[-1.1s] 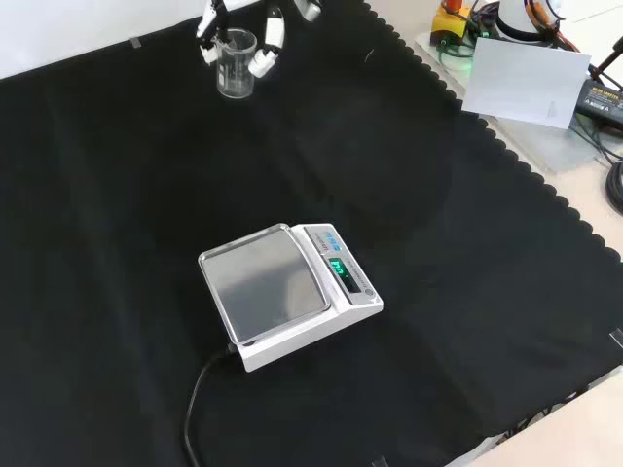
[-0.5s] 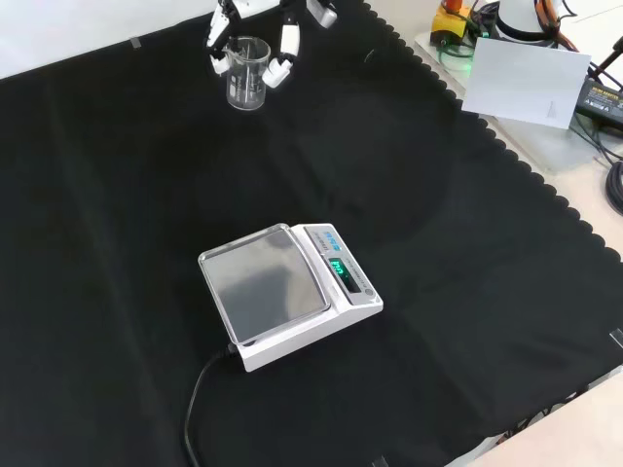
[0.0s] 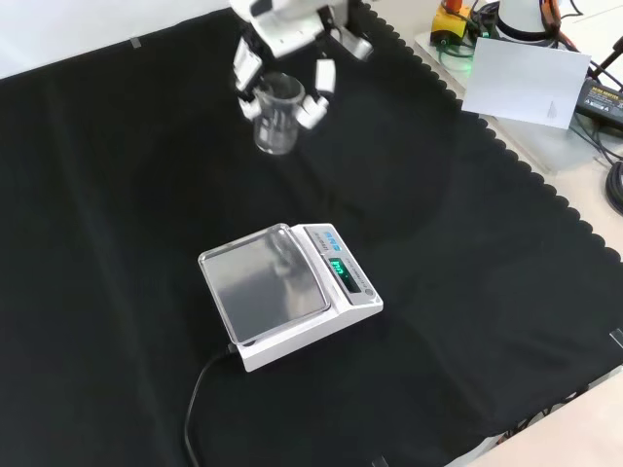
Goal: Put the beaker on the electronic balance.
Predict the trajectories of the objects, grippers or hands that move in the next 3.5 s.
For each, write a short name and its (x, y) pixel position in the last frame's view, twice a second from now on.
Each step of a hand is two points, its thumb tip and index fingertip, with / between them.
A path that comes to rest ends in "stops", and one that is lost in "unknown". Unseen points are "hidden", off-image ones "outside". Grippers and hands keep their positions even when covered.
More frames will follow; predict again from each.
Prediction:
clear glass beaker: (277, 114) (290, 131) (289, 163) (286, 213) (270, 231) (253, 249) stops
white robot hand: (303, 121)/(255, 116) (316, 138)/(266, 133) (315, 170)/(265, 167) (311, 217)/(261, 222) (295, 235)/(244, 240) (278, 252)/(227, 257) (278, 253)/(220, 262) (286, 253)/(205, 261)

